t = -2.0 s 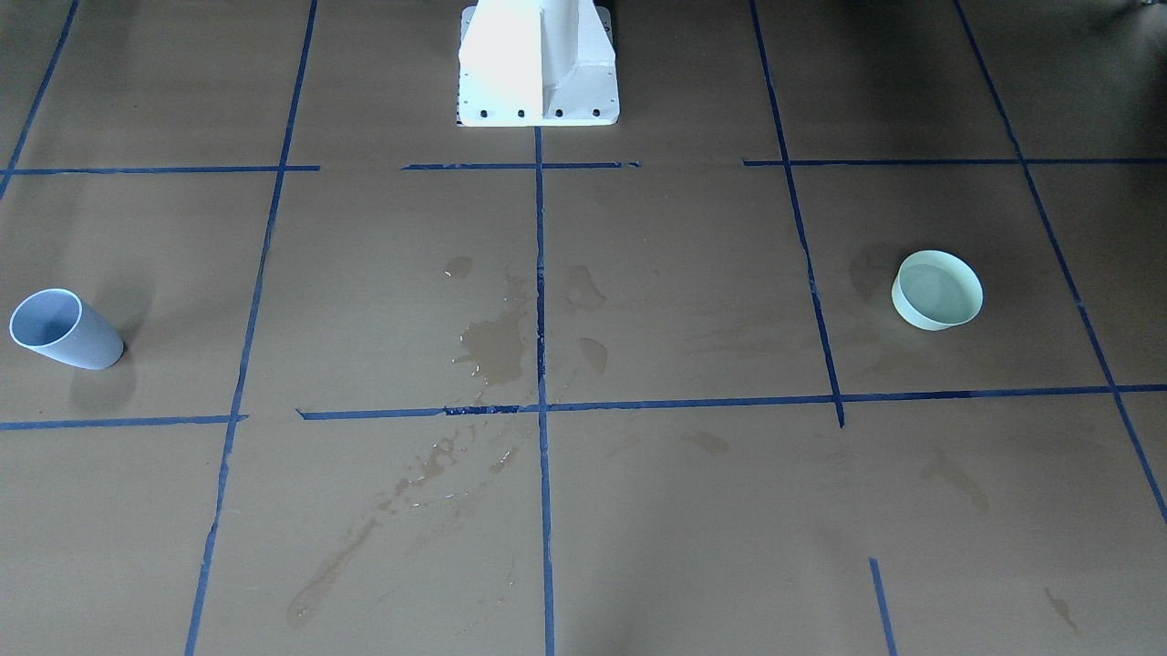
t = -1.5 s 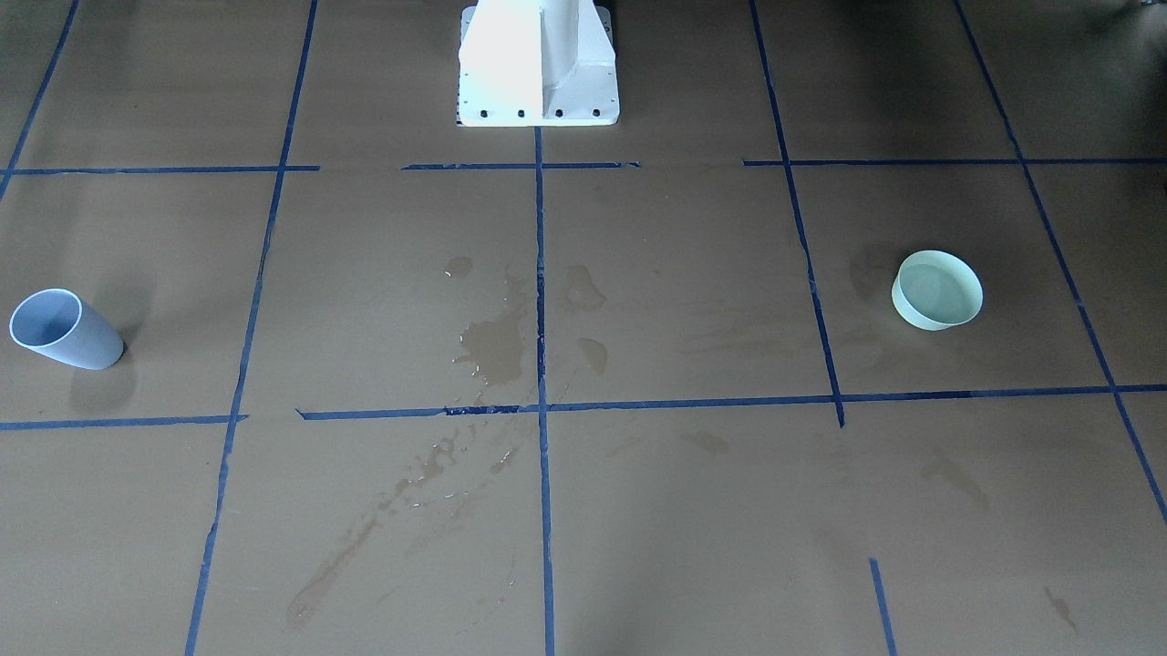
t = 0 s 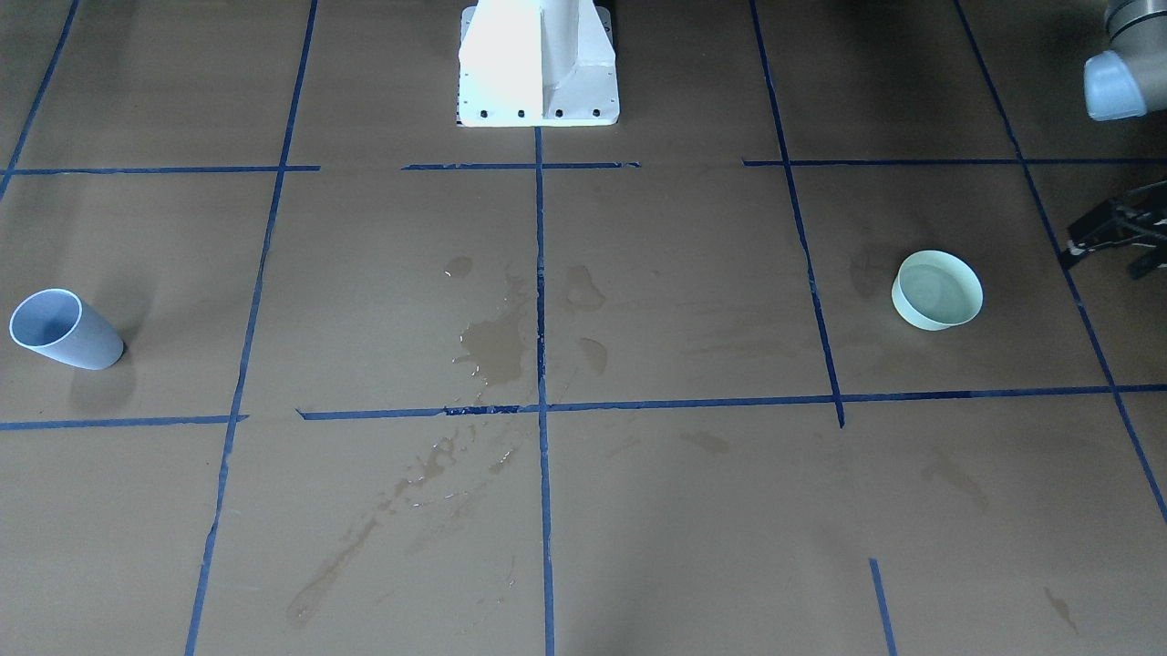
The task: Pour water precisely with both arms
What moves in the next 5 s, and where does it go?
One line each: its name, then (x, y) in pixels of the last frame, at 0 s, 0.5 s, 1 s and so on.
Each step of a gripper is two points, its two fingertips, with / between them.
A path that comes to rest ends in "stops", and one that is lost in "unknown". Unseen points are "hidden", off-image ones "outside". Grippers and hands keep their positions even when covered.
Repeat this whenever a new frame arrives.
pale green bowl: (937, 290) (937, 290) (938, 289) (939, 288) (923, 286) (837, 288) (729, 290) (621, 292) (544, 295) stops
robot's left gripper: (1128, 276)/(1064, 267) (1024, 287)/(970, 291) (990, 294)/(944, 296) (959, 296)/(955, 296) (944, 294)/(942, 294) (862, 295)/(861, 295) (696, 285)/(694, 286) (595, 296)/(593, 296) (575, 295)/(573, 296) (572, 296)/(567, 297) (602, 286)/(547, 296)

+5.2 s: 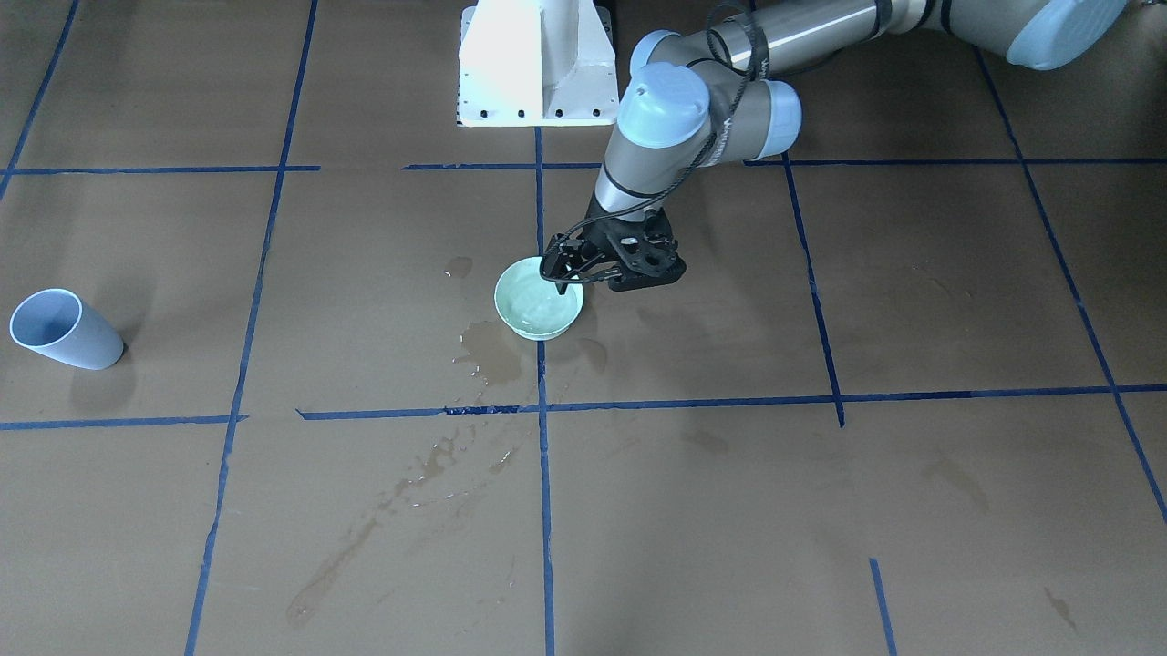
robot's left gripper: (618, 283)/(559, 292) (711, 263)/(648, 265) (778, 258)/(714, 256) stops
robot's right gripper: outside outside outside (9, 210)/outside (70, 234)/outside (121, 268)/(51, 278) (113, 288)/(44, 297) (108, 298)/(36, 304) (109, 307)/(37, 314) (113, 317)/(41, 324) (117, 327)/(44, 333)

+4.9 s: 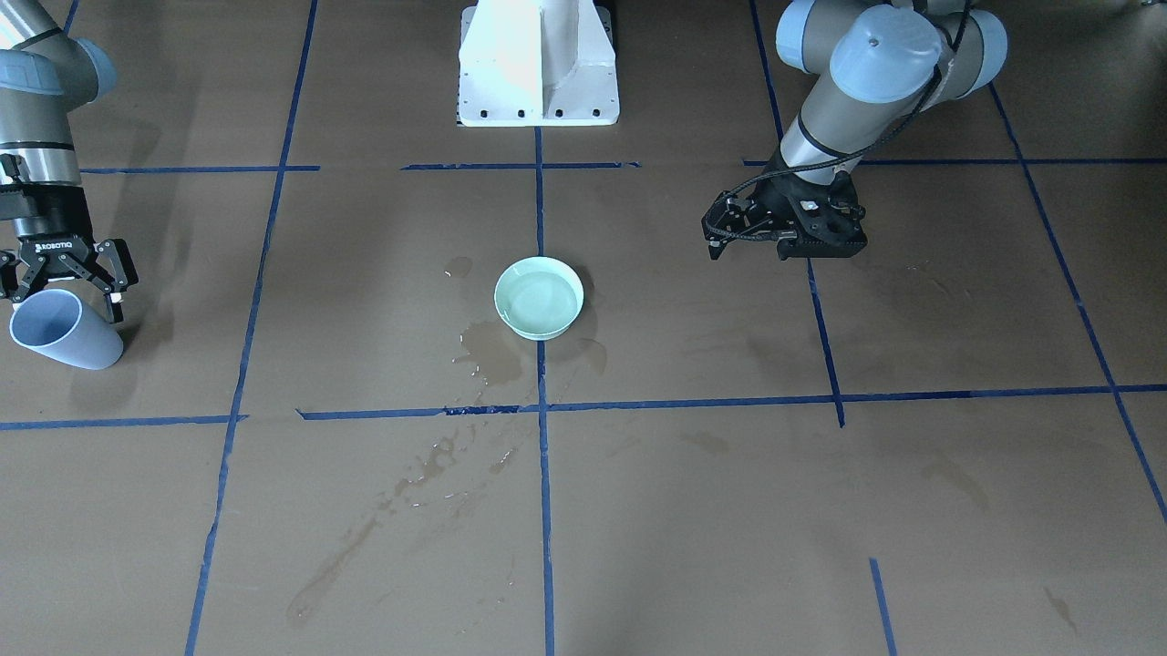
light blue cup: (66, 330) (66, 330) (68, 331) (70, 332) (73, 333) (69, 332) (92, 329) (130, 324) (189, 315) (297, 296) (404, 278)
robot's right gripper: (114, 322)/(42, 329) (118, 332)/(45, 338) (117, 333)/(43, 340) (110, 336)/(35, 342) (120, 346)/(49, 352) (111, 348)/(47, 353) (127, 339)/(60, 347) (169, 337)/(97, 348) (217, 337)/(143, 351) (310, 344)/(238, 355) (426, 303)/(368, 303)

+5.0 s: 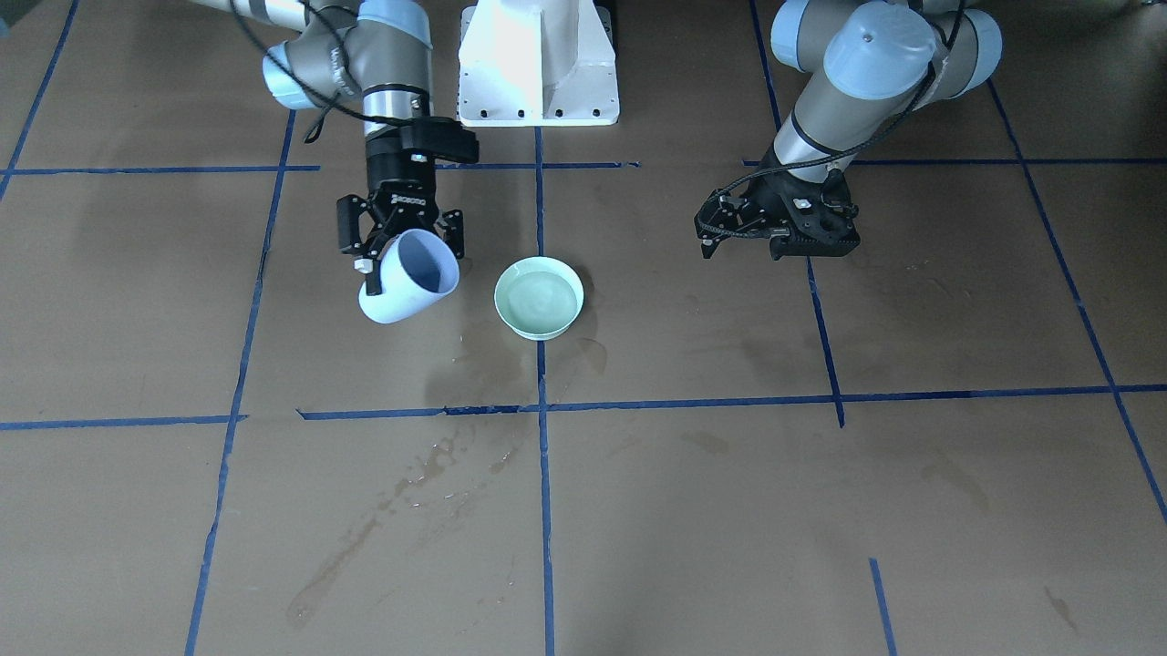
light blue cup: (408, 277) (423, 278) (438, 278) (452, 279) (453, 278) (454, 277) (456, 276) (462, 273) stops
robot's right gripper: (428, 302)/(371, 301) (464, 296)/(420, 288) (466, 303)/(437, 292) (459, 303)/(441, 291) (456, 303)/(444, 290) (455, 302)/(446, 289) (458, 301)/(450, 288) (461, 300)/(453, 287) (473, 296)/(463, 282) (484, 284)/(460, 273) (499, 287)/(446, 289)

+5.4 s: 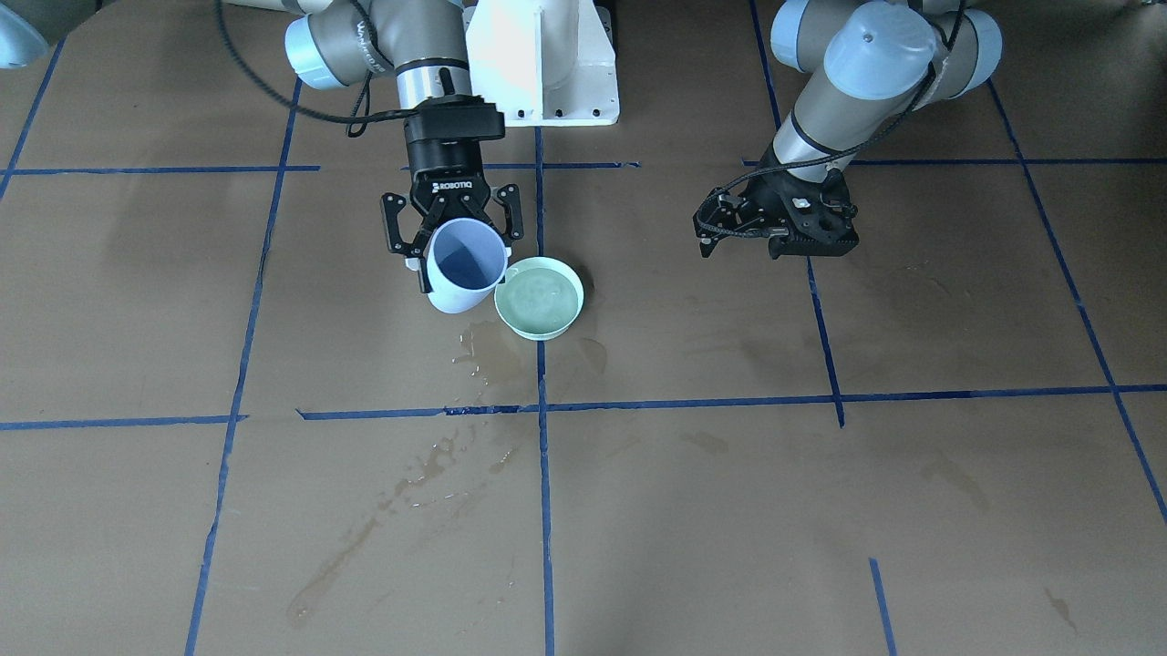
light blue cup: (463, 266) (326, 269) (211, 286) (109, 311) (73, 330) (57, 338) (51, 338) (47, 338) (46, 335) stops
robot's right gripper: (490, 288)/(425, 297) (379, 298)/(309, 303) (234, 295)/(164, 299) (156, 330)/(90, 332) (112, 352)/(48, 352) (94, 355)/(31, 356) (89, 354)/(28, 356) (97, 350)/(25, 353) (88, 346)/(16, 349) (72, 331)/(2, 336) (86, 323)/(18, 329)

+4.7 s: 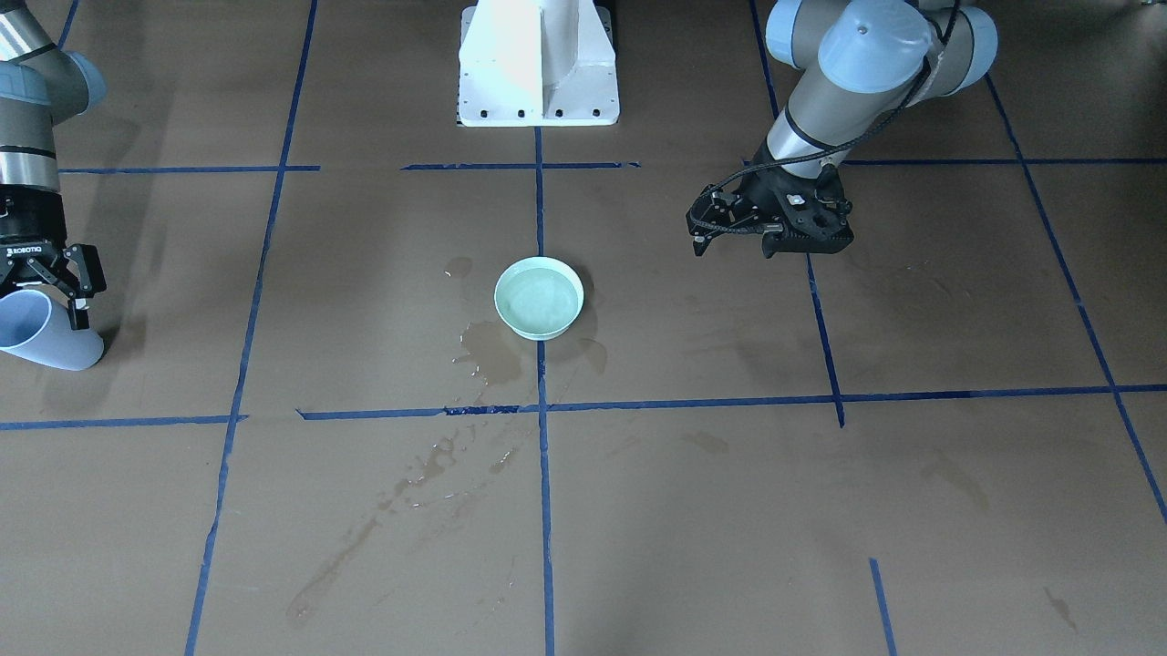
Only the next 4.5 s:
robot's right gripper: (77, 328)/(8, 334) (85, 314)/(18, 322) (84, 290)/(19, 301) (57, 258)/outside (28, 233)/outside outside outside outside outside outside

